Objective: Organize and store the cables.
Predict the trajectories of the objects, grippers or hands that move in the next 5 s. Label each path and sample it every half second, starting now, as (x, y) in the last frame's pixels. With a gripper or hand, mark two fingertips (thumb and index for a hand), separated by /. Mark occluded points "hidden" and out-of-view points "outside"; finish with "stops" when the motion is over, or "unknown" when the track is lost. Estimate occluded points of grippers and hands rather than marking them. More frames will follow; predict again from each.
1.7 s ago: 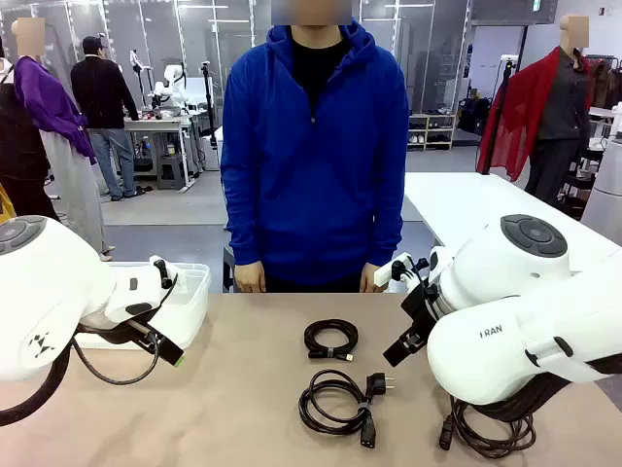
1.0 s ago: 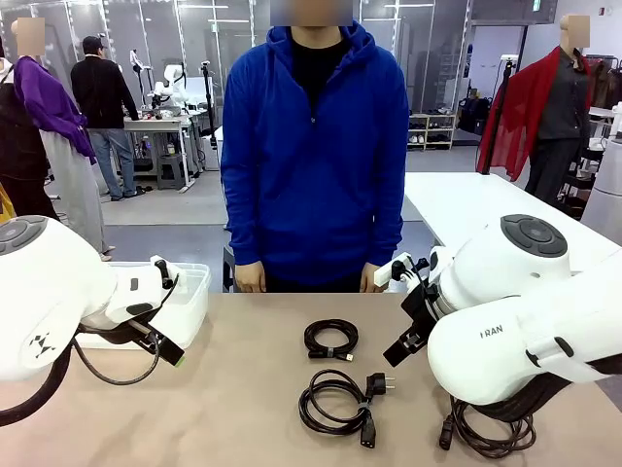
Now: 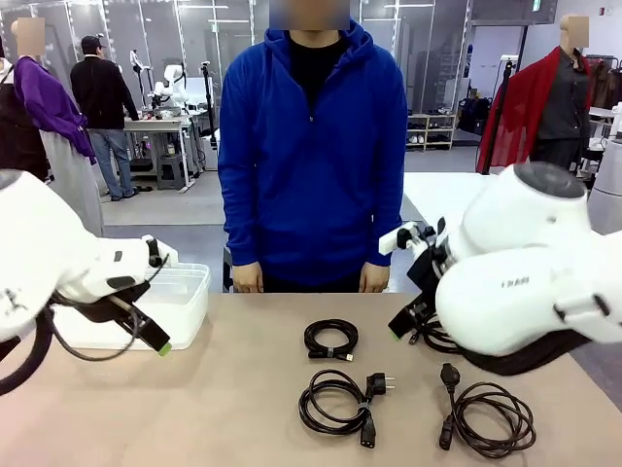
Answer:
black power cord: (485, 414) (485, 414) (485, 414) (485, 414) (485, 414) (485, 414) (480, 414) (459, 371) (394, 279) (307, 215) (319, 194)
hand on the left: (261, 291)/(255, 297) (260, 291)/(253, 297) (259, 291)/(252, 297) (256, 291)/(250, 296) (247, 289)/(240, 294) (259, 290)/(252, 294) (273, 290)/(266, 294) (277, 289)/(270, 293) (275, 272)/(273, 275) (283, 231)/(290, 234) (299, 187)/(303, 200)
hand on the right: (361, 291)/(367, 296) (359, 290)/(365, 295) (357, 290)/(363, 295) (353, 290)/(360, 295) (345, 289)/(352, 294) (385, 298)/(400, 310) (425, 340)/(447, 355) (429, 353)/(447, 365) (381, 263)/(386, 268) (312, 196)/(307, 189) (317, 176)/(310, 184)
robot's left gripper: (166, 351)/(136, 327) (138, 317)/(114, 289) (76, 278)/(64, 245) (32, 261)/(18, 231) (12, 250)/outside (9, 252)/outside (8, 255)/outside stops
robot's right gripper: (429, 315)/(396, 338) (445, 270)/(410, 291) (502, 235)/(474, 255) (564, 224)/(540, 245) (583, 221)/(558, 241) (585, 221)/(560, 241) (606, 224)/(579, 244) outside/(607, 248) stops

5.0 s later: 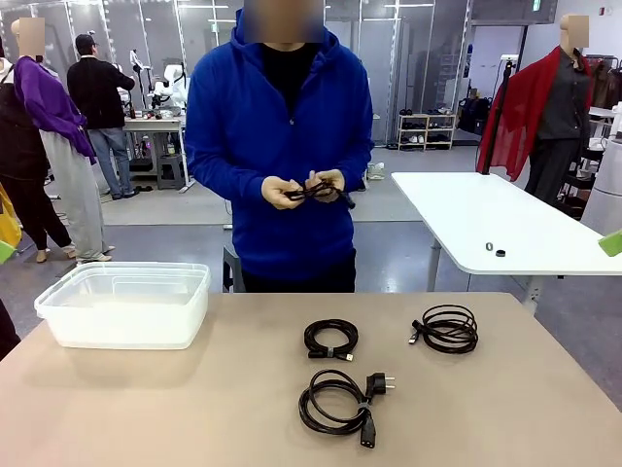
black power cord: (319, 194) (343, 187) (367, 179) (387, 179) (381, 182) (374, 186) (369, 186) (364, 183) (362, 181) hidden hidden
hand on the left: (299, 187)/(303, 200) (329, 183)/(337, 199) (358, 179)/(371, 197) (379, 178)/(393, 193) (372, 183)/(385, 196) (365, 188)/(376, 199) (359, 190)/(371, 201) (353, 186)/(366, 199) (350, 183)/(363, 197) outside outside
hand on the right: (317, 176)/(310, 184) (347, 163)/(329, 172) (378, 151)/(348, 160) (402, 150)/(373, 156) (394, 153)/(369, 160) (387, 155)/(365, 163) (374, 159)/(361, 166) (367, 155)/(351, 165) (364, 152)/(344, 163) outside outside
robot's left gripper: (6, 255)/outside (69, 252)/(46, 227) (118, 247)/(96, 220) (180, 269)/(155, 244) (273, 314)/(235, 295) (296, 328)/(253, 309) (298, 321)/(256, 300) (301, 323)/(259, 301) (357, 333)/(320, 304) (405, 363)/(370, 327) (404, 370)/(369, 334)

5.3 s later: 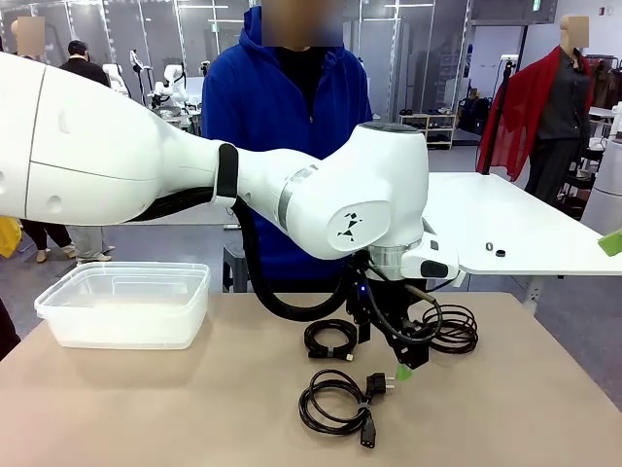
black power cord: hidden hidden (328, 197) (331, 197) hidden hidden hidden (450, 187) (453, 182) (454, 192) (400, 191)
black cable strap: (501, 253) (501, 253) (501, 253) (501, 253) (501, 253) (501, 253) (501, 253) (499, 254) (494, 257) (445, 197) (400, 179)
hand on the left: outside outside (322, 202)/(325, 211) (326, 200)/(329, 209) outside outside (468, 184)/(475, 196) (484, 239)/(491, 238) (487, 255)/(497, 253) (444, 193)/(450, 200) (398, 177)/(401, 182)
hand on the right: outside outside (336, 190)/(328, 197) (356, 183)/(349, 191) (392, 172)/(389, 183) (418, 174)/(415, 185) (443, 176)/(442, 186) (457, 181)/(452, 189) (458, 174)/(454, 182) (459, 181)/(450, 190) (408, 174)/(401, 182)
robot's left gripper: (402, 372)/(367, 338) (396, 387)/(361, 353) (389, 402)/(355, 368) (389, 402)/(354, 367) (389, 401)/(353, 368) (391, 413)/(344, 386) (386, 402)/(335, 388) (386, 402)/(336, 394) (385, 404)/(336, 397) (387, 405)/(341, 399) (381, 409)/(350, 405)

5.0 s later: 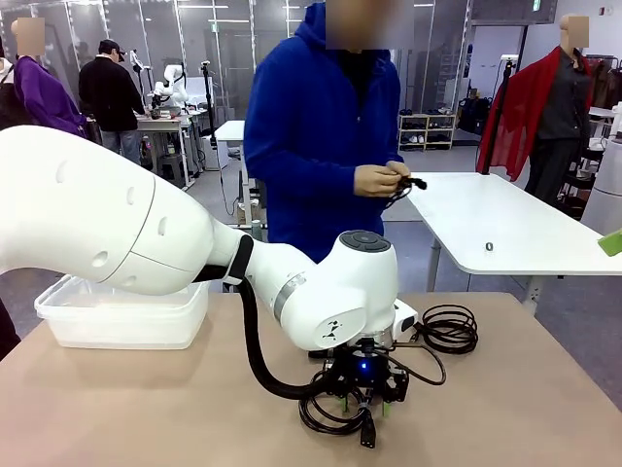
black power cord with gray strap: (343, 406) (343, 406) (343, 407) (345, 390) (344, 385) (344, 385) (314, 364) (276, 338) (239, 312) (205, 305) (208, 309)
black power cord: (400, 191) (369, 194) (337, 197) (337, 198) (347, 198) (354, 196) (355, 198) (355, 201) (356, 205) stops
black cable strap: (400, 179) (366, 185) (332, 191) (333, 193) (341, 191) (348, 185) (352, 186) (355, 189) (358, 192) stops
hand on the left: (398, 177)/(401, 182) (363, 184)/(367, 185) (327, 190)/(332, 189) (327, 192)/(332, 189) (335, 190)/(340, 188) (342, 187)/(348, 183) (346, 188)/(352, 186) (349, 190)/(356, 190) (351, 193)/(359, 195) stops
hand on the right: (408, 174)/(401, 182) (370, 179)/(372, 188) (332, 183)/(342, 194) (335, 187)/(343, 196) (347, 182)/(352, 194) (355, 178)/(360, 190) (358, 183)/(362, 196) (360, 191)/(363, 203) (362, 198)/(364, 211) (365, 194)/(362, 209) (363, 199)/(361, 209)
robot's left gripper: (381, 409)/(350, 405) (368, 413)/(361, 412) (370, 413)/(360, 412) (374, 396)/(364, 395) (373, 391)/(363, 389) (373, 390)/(363, 389) (365, 370)/(355, 369) (311, 344)/(301, 341) (263, 314)/(253, 312) (227, 312)/(219, 309) (228, 317)/(220, 314)

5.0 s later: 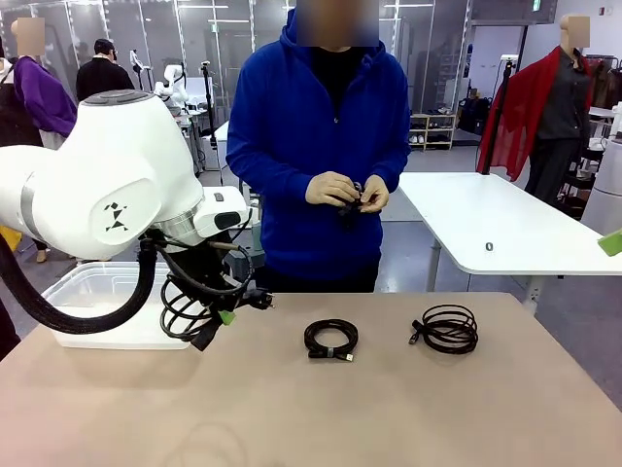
black power cord with gray strap: (208, 309) (185, 291) (152, 280) (119, 270) (92, 263) (92, 269) (98, 280) (106, 292) (111, 302) (112, 307) (113, 311)
black power cord: (353, 206) (351, 205) (353, 200) (356, 194) (358, 189) (357, 186) stops
black cable strap: (358, 194) (357, 192) (357, 186) (358, 181) (359, 176) stops
hand on the left: (351, 194)/(359, 197) (350, 193)/(356, 201) (350, 187)/(356, 192) (351, 182)/(356, 183) (351, 177)/(356, 175) (351, 171)/(360, 167) (351, 170)/(359, 166) (351, 170)/(358, 166) (351, 170)/(357, 167) (351, 171)/(358, 170) (351, 172)/(358, 174)
hand on the right: (363, 199)/(361, 209) (358, 195)/(357, 201) (358, 186)/(357, 192) (358, 177)/(357, 183) (359, 169)/(358, 175) (359, 163)/(362, 169) (359, 161)/(362, 167) (359, 160)/(362, 166) (359, 160)/(361, 166) (360, 162)/(360, 169) (360, 165)/(358, 173)
robot's left gripper: (228, 317)/(220, 314) (203, 299)/(195, 296) (145, 274)/(138, 270) (120, 260)/(113, 257) (111, 261)/(103, 260) (113, 266)/(105, 266) (116, 284)/(109, 283) (122, 300)/(114, 299) (128, 303)/(109, 302) (135, 296)/(102, 296) (139, 291)/(99, 291)

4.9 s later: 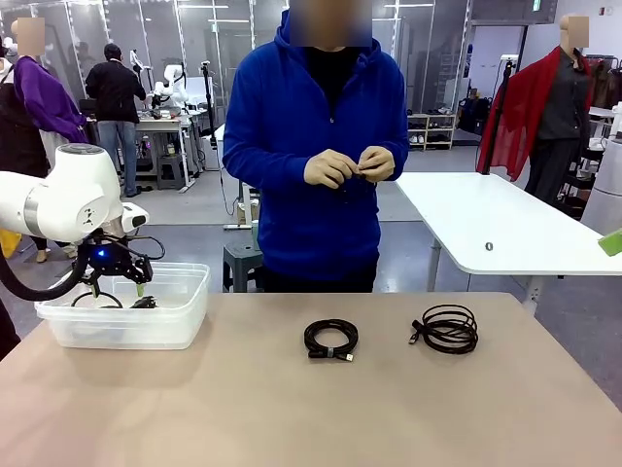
black power cord: (357, 182) (357, 186) (357, 189) (358, 193) (353, 194) (348, 194) (349, 193) (354, 192) (350, 193) (345, 194) (340, 196)
black cable strap: (358, 172) (356, 178) (355, 184) (354, 190) (353, 191) (349, 192) (348, 190) (353, 189) (349, 190) (341, 192) (335, 194)
hand on the left: (352, 171)/(359, 172) (350, 177)/(357, 179) (349, 184)/(355, 186) (347, 190)/(353, 193) (347, 188)/(353, 191) (345, 186)/(352, 186) (344, 188)/(350, 186) (349, 190)/(355, 188) (343, 190)/(348, 191) (335, 189)/(339, 194) (328, 188)/(331, 197)
hand on the right: (361, 163)/(359, 171) (358, 171)/(357, 179) (355, 178)/(355, 186) (353, 185)/(354, 194) (355, 186)/(354, 194) (353, 187)/(351, 193) (351, 184)/(348, 191) (354, 183)/(356, 191) (350, 184)/(356, 193) (345, 186)/(353, 197) (340, 188)/(351, 199)
robot's left gripper: (139, 292)/(99, 292) (139, 293)/(99, 292) (139, 293)/(99, 292) (139, 290)/(99, 289) (130, 272)/(92, 266) (123, 281)/(88, 271) (112, 295)/(81, 281) (97, 300)/(70, 280) (77, 281)/(49, 263) (57, 269)/(28, 249) (17, 254)/outside

